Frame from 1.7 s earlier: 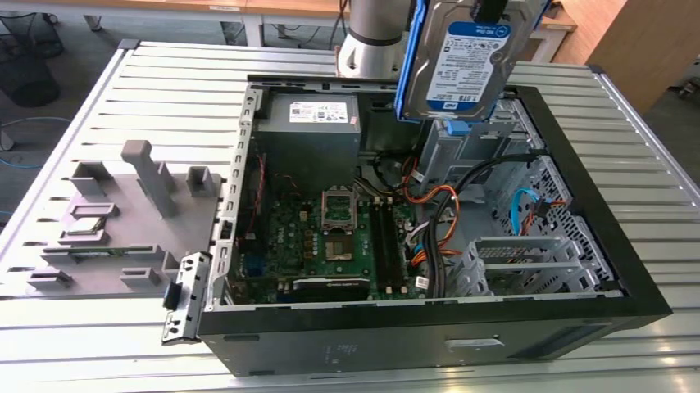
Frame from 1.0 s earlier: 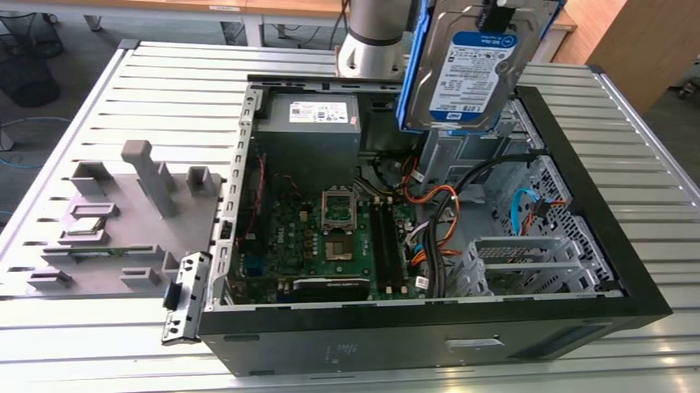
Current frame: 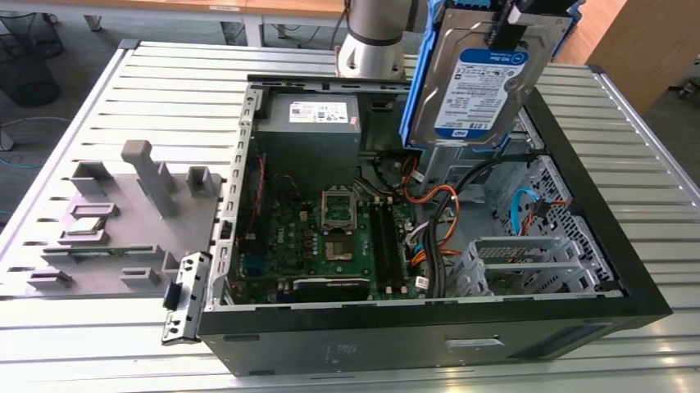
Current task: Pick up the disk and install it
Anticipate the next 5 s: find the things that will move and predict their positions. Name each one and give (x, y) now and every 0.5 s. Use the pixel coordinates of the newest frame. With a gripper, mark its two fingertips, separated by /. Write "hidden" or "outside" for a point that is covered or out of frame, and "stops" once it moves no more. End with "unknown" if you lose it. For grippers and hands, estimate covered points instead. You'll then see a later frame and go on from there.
hard disk in blue caddy: (483, 76) (484, 78) (486, 81) (489, 88) (492, 95) (495, 102) (498, 109) (500, 117) (503, 124) (506, 132) (509, 138)
gripper: (489, 29)/(497, 47) (490, 30)/(498, 48) (491, 30)/(499, 49) (494, 36)/(503, 55) (500, 45)/(509, 65) (505, 54)/(514, 75) (509, 61)/(518, 83) (512, 67)/(521, 89) (516, 73)/(526, 96) (519, 80)/(529, 103) (523, 87)/(533, 111)

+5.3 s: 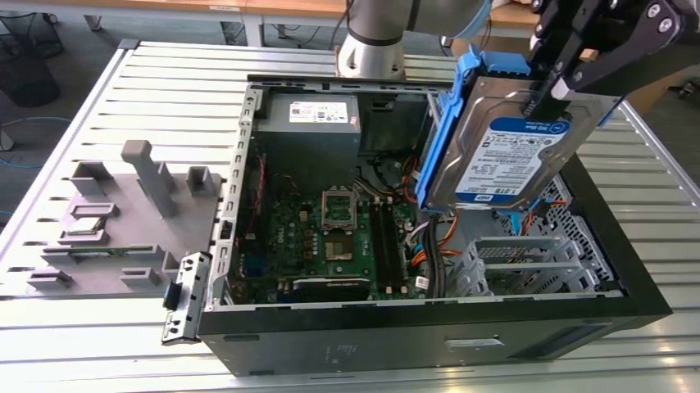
hard disk in blue caddy: (511, 141) (520, 145) (524, 146) (525, 146) (527, 148) (529, 150) (534, 153) (538, 161) (541, 168) (544, 173) (552, 175)
gripper: (526, 90)/(537, 115) (538, 95)/(549, 120) (542, 95)/(553, 120) (542, 95)/(553, 120) (541, 97)/(552, 122) (543, 100)/(554, 124) (552, 103)/(563, 127) (559, 112)/(571, 137) (560, 120)/(572, 145) (564, 125)/(576, 150) (574, 128)/(586, 154)

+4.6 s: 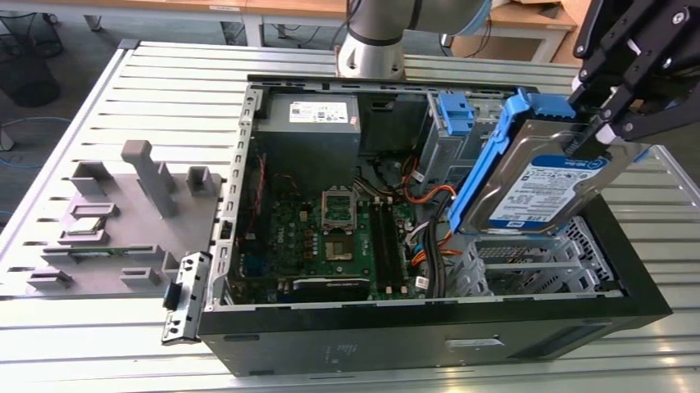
hard disk in blue caddy: (545, 174) (554, 176) (560, 179) (564, 183) (568, 187) (568, 190) (569, 193) (568, 196) stops
gripper: (566, 126)/(578, 151) (576, 129)/(589, 154) (587, 131)/(600, 156) (592, 136)/(605, 161) (595, 142)/(608, 167) (598, 147)/(611, 171) (599, 149)/(612, 174) (597, 153)/(611, 178) stops

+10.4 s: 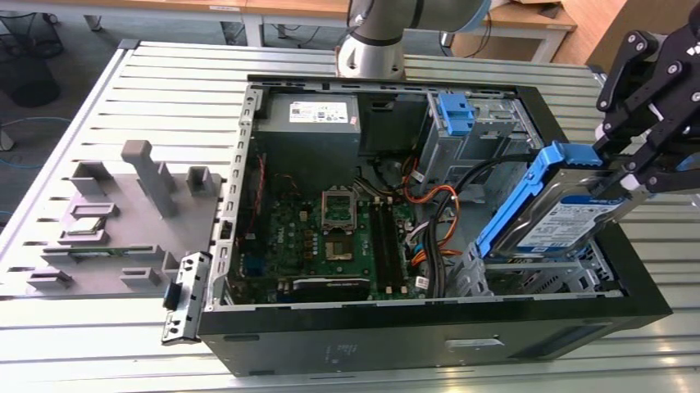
hard disk in blue caddy: (560, 205) (559, 207) (557, 209) (553, 213) (549, 217) (544, 223) (539, 228) (536, 232) (532, 235) (529, 238) (526, 241)
gripper: (590, 165)/(603, 190) (589, 166)/(602, 191) (587, 169)/(599, 193) (582, 174)/(594, 198) (577, 180)/(589, 204) (572, 187)/(583, 210) (567, 193)/(577, 216) (562, 199)/(572, 222) (557, 205)/(567, 228) (553, 211)/(562, 233) (551, 213)/(560, 236)

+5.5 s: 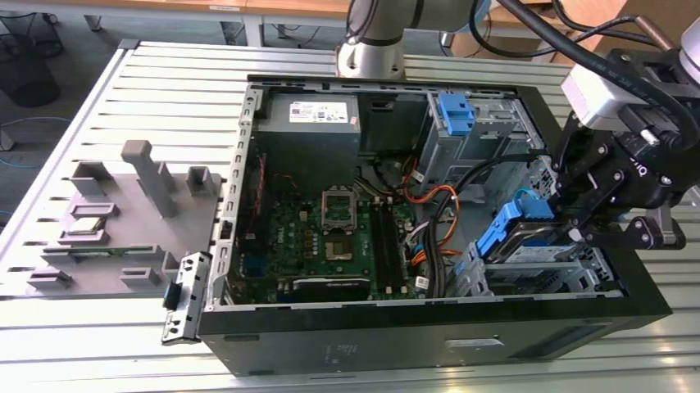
hard disk in blue caddy: (523, 243) (515, 254) (510, 262) stops
gripper: (550, 213)/(560, 236) (550, 213)/(560, 236) (549, 210)/(562, 239) (548, 211)/(560, 240) (545, 215)/(557, 243) (541, 218)/(553, 246) stops

